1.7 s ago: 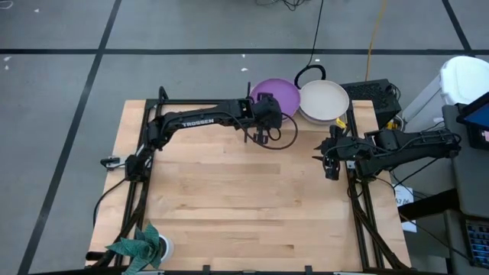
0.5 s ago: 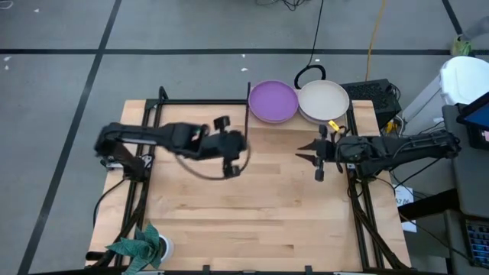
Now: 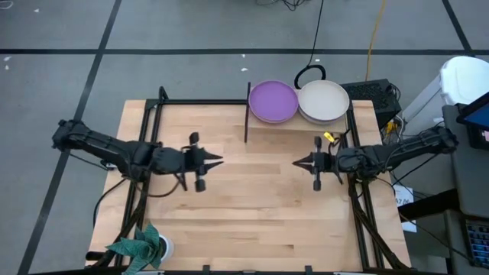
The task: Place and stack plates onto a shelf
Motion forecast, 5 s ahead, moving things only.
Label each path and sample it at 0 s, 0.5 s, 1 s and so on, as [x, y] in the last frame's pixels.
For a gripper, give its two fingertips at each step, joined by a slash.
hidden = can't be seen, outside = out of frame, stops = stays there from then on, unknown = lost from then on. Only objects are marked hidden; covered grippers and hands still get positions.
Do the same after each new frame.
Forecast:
robot's left gripper: [224, 157]/[225, 161] [206, 168]/[206, 172] [196, 168]/[195, 171] [192, 167]/[192, 170] [190, 167]/[190, 170] [188, 166]/[188, 166] [189, 163]/[189, 163] [189, 170]/[189, 170] [191, 163]/[191, 163] stops
robot's right gripper: [293, 162]/[293, 162] [294, 172]/[294, 172] [300, 172]/[300, 172] [303, 171]/[303, 171] stops

